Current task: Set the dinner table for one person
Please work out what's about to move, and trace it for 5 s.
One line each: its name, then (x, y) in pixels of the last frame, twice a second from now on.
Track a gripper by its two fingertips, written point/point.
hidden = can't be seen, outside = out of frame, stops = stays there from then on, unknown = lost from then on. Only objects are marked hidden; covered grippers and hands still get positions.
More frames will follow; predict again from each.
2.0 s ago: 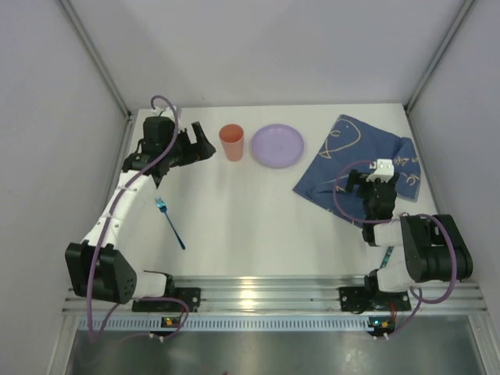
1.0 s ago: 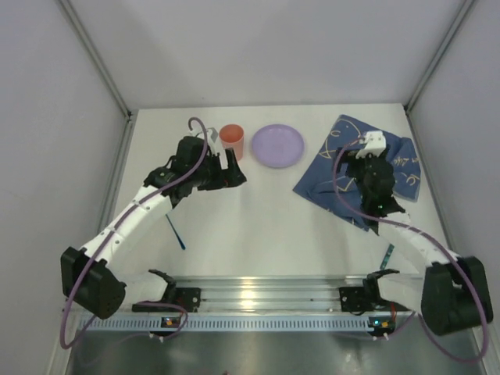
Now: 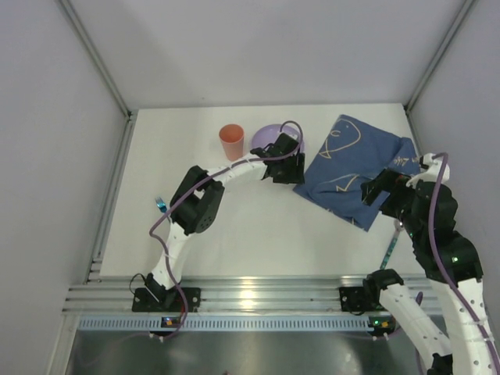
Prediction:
blue cloth placemat: (360, 170) (360, 170) (340, 178) (336, 198) (334, 204) (334, 208) (333, 209) (333, 210) (331, 209) (328, 206) (325, 204)
purple plate: (277, 145) (277, 145) (277, 145) (271, 151) (270, 155) stops
robot's left gripper: (289, 182)/(304, 183) (300, 188)/(303, 189) (288, 200)/(288, 200) (283, 234)/(283, 234) (283, 240)/(283, 240) (287, 241)/(287, 241) (284, 242)/(284, 242) (287, 243)/(287, 243) (288, 245)/(288, 245) (289, 245)/(289, 245) (277, 240)/(277, 240)
robot's right gripper: (364, 183)/(394, 193) (361, 185)/(391, 195) (347, 196)/(375, 204) (297, 232)/(324, 231) (283, 234)/(306, 231) (277, 229)/(296, 231) (302, 223)/(320, 230) (311, 224)/(328, 231) (307, 215)/(323, 220) (323, 223)/(323, 223) (366, 193)/(367, 193)

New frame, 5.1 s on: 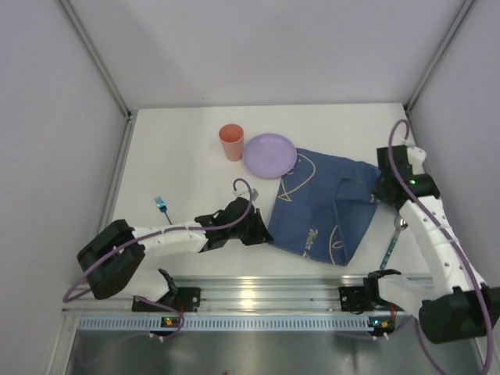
blue cloth placemat: (325, 204) (330, 219) (327, 222) (325, 225) (325, 225) (325, 225) (325, 224) (314, 224) (297, 224) (280, 225) (280, 225)
orange cup: (232, 142) (230, 141) (229, 141) (228, 141) (228, 141) (232, 132) (238, 119) (237, 114) (236, 112) (236, 113) (242, 117)
purple plate: (270, 155) (267, 158) (266, 159) (266, 159) (267, 159) (283, 146) (304, 129) (309, 125) stops
robot's left gripper: (272, 240)/(272, 240) (251, 243)/(251, 243) (249, 248)/(249, 248) (241, 216)/(266, 210) (240, 179)/(260, 169) (270, 151)/(287, 139) (278, 158)/(295, 147) (287, 180)/(296, 178) (270, 191)/(270, 191) (214, 202)/(237, 195) (229, 199)/(252, 192)
robot's right gripper: (382, 195)/(382, 195) (390, 207)/(417, 229) (342, 227)/(362, 248) (337, 198)/(355, 216) (331, 198)/(349, 214) (331, 203)/(350, 217) (330, 205)/(350, 218) (331, 212)/(350, 225) (332, 215)/(351, 227) (324, 219)/(343, 230) (328, 233)/(350, 242)

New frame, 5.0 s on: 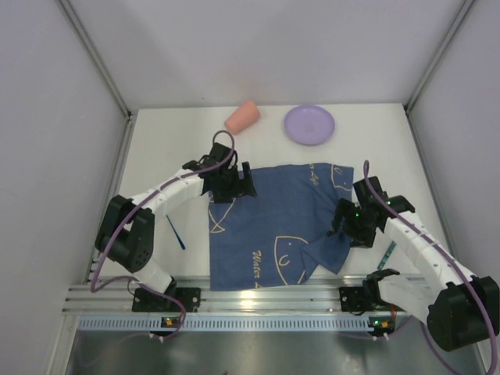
blue cloth placemat: (280, 225) (280, 225) (280, 225) (290, 227) stops
orange cup: (242, 117) (249, 123) (255, 130) (262, 140) (266, 157) (265, 156) (265, 157) (263, 159) (304, 145) (332, 170) (351, 190)
robot's left gripper: (232, 201)/(255, 195) (242, 206)/(263, 200) (239, 202)/(260, 199) (234, 187)/(254, 187) (223, 171)/(249, 170) (220, 181)/(245, 180) (223, 188)/(247, 185) (220, 182)/(244, 179) (220, 177)/(244, 174) (211, 187)/(236, 180) (217, 178)/(241, 171)
robot's right gripper: (328, 235)/(350, 245) (332, 263)/(341, 267) (350, 244)/(350, 244) (356, 236)/(384, 250) (343, 210)/(373, 222) (279, 161)/(302, 168) (268, 139)/(288, 147) (267, 145)/(270, 147) (302, 128)/(302, 128) (344, 167)/(344, 167) (343, 174)/(344, 174)

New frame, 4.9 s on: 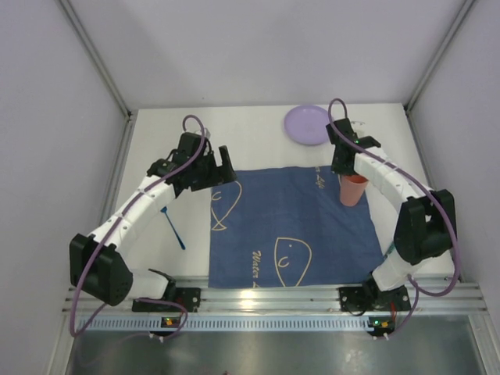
purple plate: (309, 125) (309, 125) (309, 125) (310, 125) (313, 124) (304, 124) (294, 143) (289, 221) (281, 232) stops
robot's left gripper: (211, 185)/(236, 178) (242, 155)/(264, 147) (272, 132)/(288, 121) (280, 136)/(293, 124) (292, 137)/(296, 135) (284, 135)/(284, 135) (264, 137)/(264, 137) (254, 225)/(254, 225) (210, 209)/(236, 203) (154, 229)/(174, 213) (161, 231)/(175, 221)
robot's right gripper: (343, 172)/(344, 172) (338, 170)/(348, 173) (345, 160)/(356, 162) (364, 169)/(375, 173) (369, 171)/(379, 174) (370, 174)/(380, 176) (366, 161)/(387, 166) (361, 178)/(384, 186) (364, 195)/(386, 204) (361, 199)/(383, 208) (359, 199)/(381, 207)

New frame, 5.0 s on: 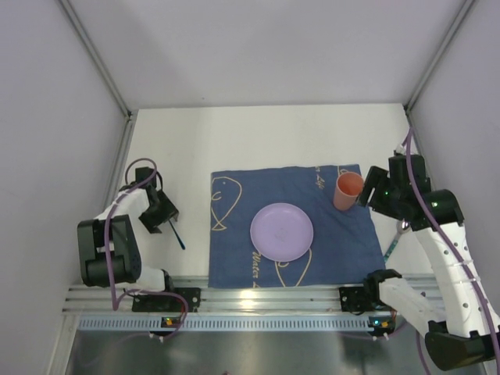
blue metallic fork: (170, 223) (169, 214) (192, 185) (220, 210) (231, 223) stops
green-handled spoon: (395, 241) (395, 241) (395, 241) (395, 241) (395, 241) (395, 241) (395, 241) (399, 239) (404, 236) (418, 202) (363, 168)
robot's left gripper: (161, 231)/(175, 221) (167, 214)/(167, 214) (190, 182)/(190, 182) (223, 212)/(224, 212) (232, 218)/(233, 218) (225, 202)/(249, 198) (236, 192)/(258, 188) (232, 197)/(253, 192) (223, 196)/(244, 190) (224, 194)/(245, 188) (226, 184)/(247, 176)
robot's right gripper: (359, 199)/(381, 207) (360, 198)/(381, 205) (361, 197)/(383, 204) (364, 196)/(386, 203) (369, 198)/(394, 206) (379, 185)/(411, 196) (392, 223)/(414, 243) (391, 235)/(407, 251) (401, 240)/(401, 240) (424, 203)/(424, 203) (369, 144)/(370, 144)

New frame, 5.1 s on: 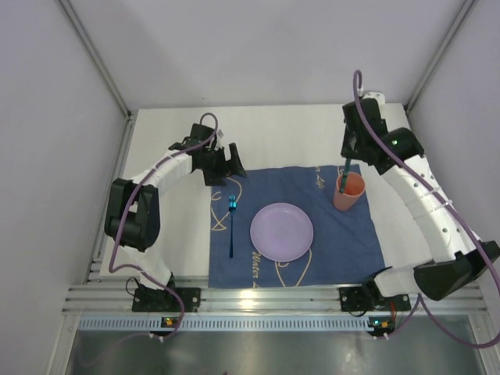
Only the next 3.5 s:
green-handled spoon: (348, 161) (326, 213) (326, 224) (325, 228) stops
robot's left gripper: (226, 184)/(246, 176) (220, 183)/(242, 175) (213, 189)/(236, 179) (209, 193)/(232, 183) (206, 191)/(230, 184) (172, 185)/(199, 181) (166, 186)/(191, 183) (165, 185)/(189, 183)
robot's right gripper: (351, 149)/(352, 149) (325, 207)/(326, 207) (325, 220)/(326, 220) (321, 219)/(332, 218) (319, 217)/(333, 216) (334, 205)/(361, 204) (336, 197)/(366, 197) (330, 194)/(361, 193)

